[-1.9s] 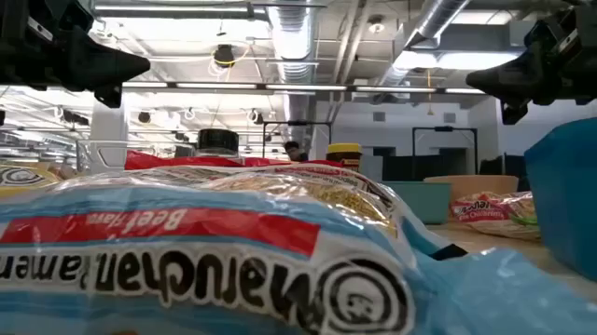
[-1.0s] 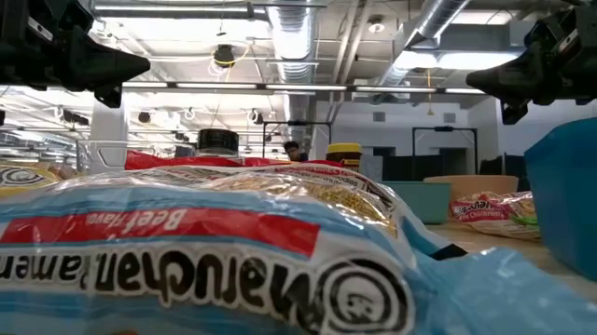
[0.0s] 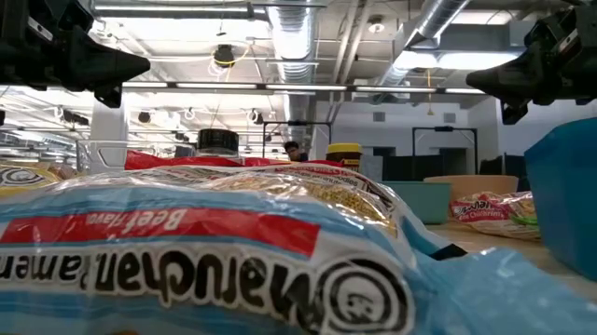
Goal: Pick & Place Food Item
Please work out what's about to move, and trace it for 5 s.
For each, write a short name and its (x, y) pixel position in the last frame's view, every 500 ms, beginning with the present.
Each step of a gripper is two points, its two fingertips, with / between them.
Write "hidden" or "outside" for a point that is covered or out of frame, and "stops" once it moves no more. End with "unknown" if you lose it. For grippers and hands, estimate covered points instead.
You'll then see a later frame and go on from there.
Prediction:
robot's left gripper: (150, 68)/(149, 67) (150, 68)/(149, 67) (150, 68)/(149, 67) (150, 68)/(149, 67) (150, 68)/(149, 67) (150, 68)/(149, 67) (150, 68)/(149, 67) (149, 35)/(148, 34) outside outside outside
robot's right gripper: (467, 81)/(466, 82) (467, 81)/(466, 82) (467, 81)/(466, 82) (467, 82)/(467, 82) (467, 81)/(466, 82) (467, 81)/(466, 82) (467, 82)/(466, 82) (467, 64)/(467, 64) (479, 9)/(478, 10) (472, 41)/(472, 42) (453, 59)/(453, 59)

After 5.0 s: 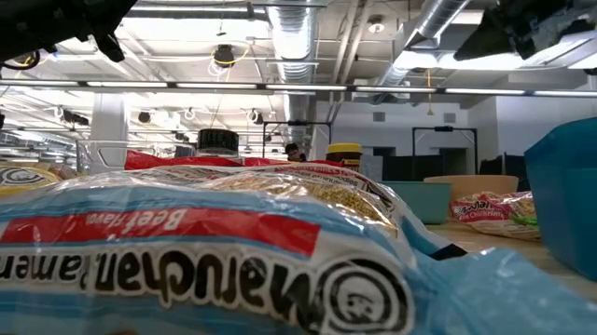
robot's right gripper: (453, 59)/(453, 59) (418, 97)/(418, 97) (391, 131)/(391, 131) (389, 135)/(390, 136) (369, 116)/(369, 127) (359, 109)/(360, 121) (352, 148)/(354, 155) (340, 162)/(344, 168) (334, 171)/(339, 175) stops

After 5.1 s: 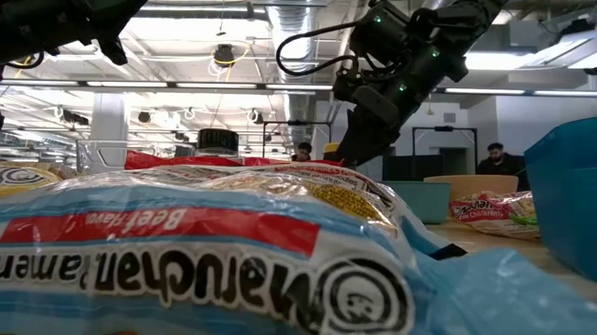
spice jar with yellow lid: (342, 186) (342, 186) (350, 145) (373, 93) (439, 42) (530, 25) (582, 23) hidden hidden hidden hidden
robot's right gripper: (332, 169)/(336, 173) (332, 169)/(336, 172) (332, 156)/(336, 161) (369, 59)/(367, 76) (434, 8)/(423, 38) outside/(507, 16) outside outside outside outside outside

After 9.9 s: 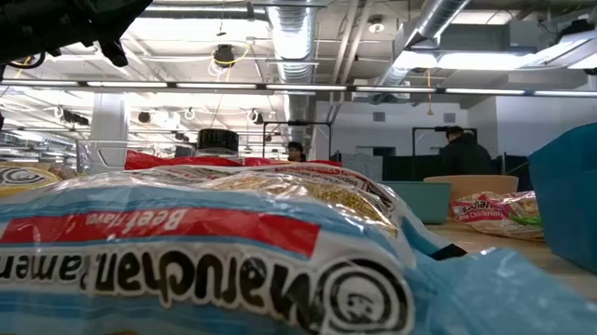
robot's left gripper: outside outside outside outside outside outside (160, 3)/(159, 2) outside (224, 28)/(224, 28) (223, 64)/(223, 64) (204, 99)/(204, 99)
robot's right gripper: outside outside outside outside outside/(522, 17) (434, 12)/(444, 40) (411, 65)/(426, 69) (420, 91)/(431, 90) (420, 86)/(428, 85) (436, 87)/(441, 87) (439, 85)/(441, 85)

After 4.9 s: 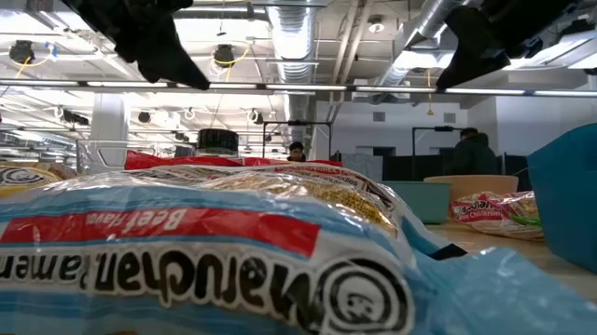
spice jar with black lid: (217, 181) (217, 181) (217, 181) (219, 181) (221, 181) (221, 181) (221, 181) (221, 181) (221, 181) (226, 181) (229, 181)
robot's left gripper: (209, 91)/(209, 91) (177, 137)/(177, 137) (189, 159)/(189, 159) (195, 161)/(195, 161) (202, 172)/(202, 172) (181, 186)/(181, 186) (183, 173)/(183, 172) (194, 175)/(189, 170) (213, 189)/(207, 184) (230, 206)/(223, 205) (235, 200)/(231, 198)

